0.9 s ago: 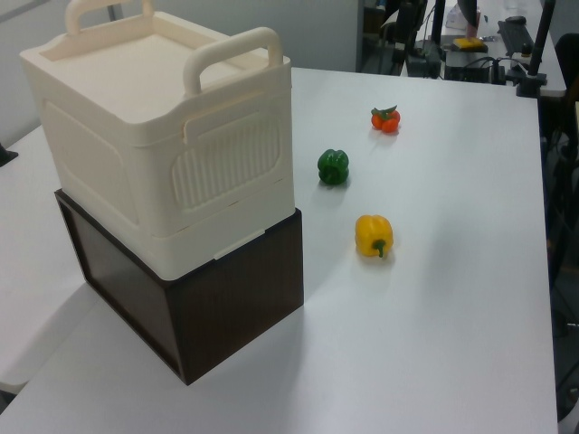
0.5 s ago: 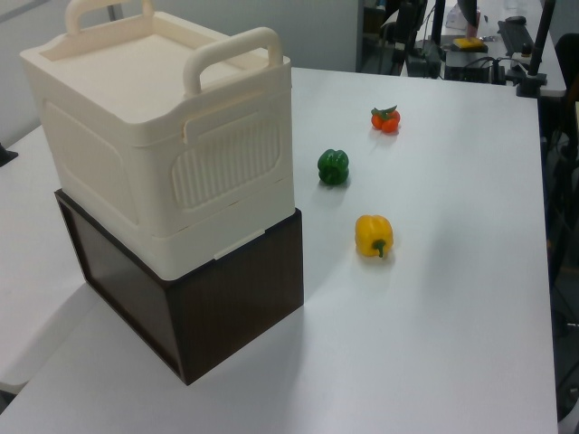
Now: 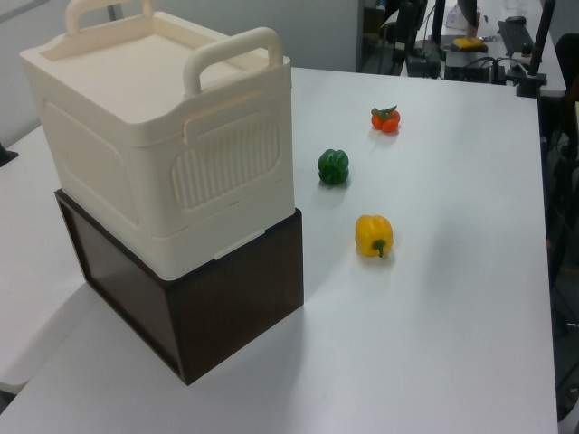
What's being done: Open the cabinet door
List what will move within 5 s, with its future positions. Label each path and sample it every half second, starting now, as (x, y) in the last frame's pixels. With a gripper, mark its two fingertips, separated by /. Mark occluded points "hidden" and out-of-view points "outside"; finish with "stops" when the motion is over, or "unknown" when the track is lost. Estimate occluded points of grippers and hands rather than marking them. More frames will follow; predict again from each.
gripper: (407, 52)/(397, 63) (397, 51)/(407, 66) (385, 71)/(401, 82) (360, 89)/(370, 94) (319, 95)/(328, 102) (295, 105)/(305, 113) (275, 110)/(285, 119) (275, 115)/(278, 118) (275, 115)/(278, 118) (292, 106)/(296, 109) (311, 96)/(314, 99)

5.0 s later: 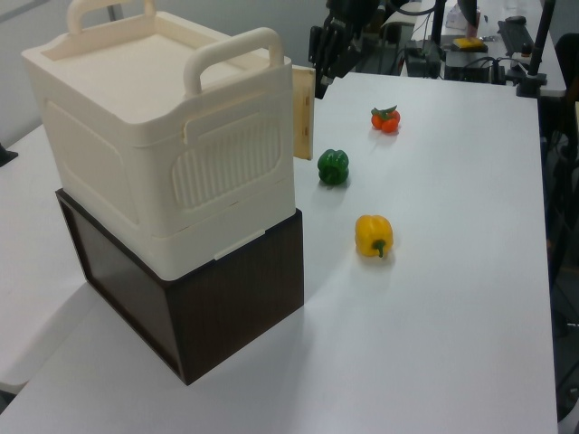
cream cabinet door: (251, 100) (257, 93) (258, 88) (258, 85) (257, 84) (254, 80) (248, 74) (239, 70) stops
gripper: (311, 96)/(315, 99) (327, 83)/(327, 83) (342, 64)/(344, 65) (344, 68)/(348, 71) (327, 72)/(328, 73) (313, 60)/(314, 62) (300, 48)/(300, 50) (314, 31)/(315, 35) (370, 40)/(377, 51) (425, 37)/(421, 49) (418, 41)/(406, 53)

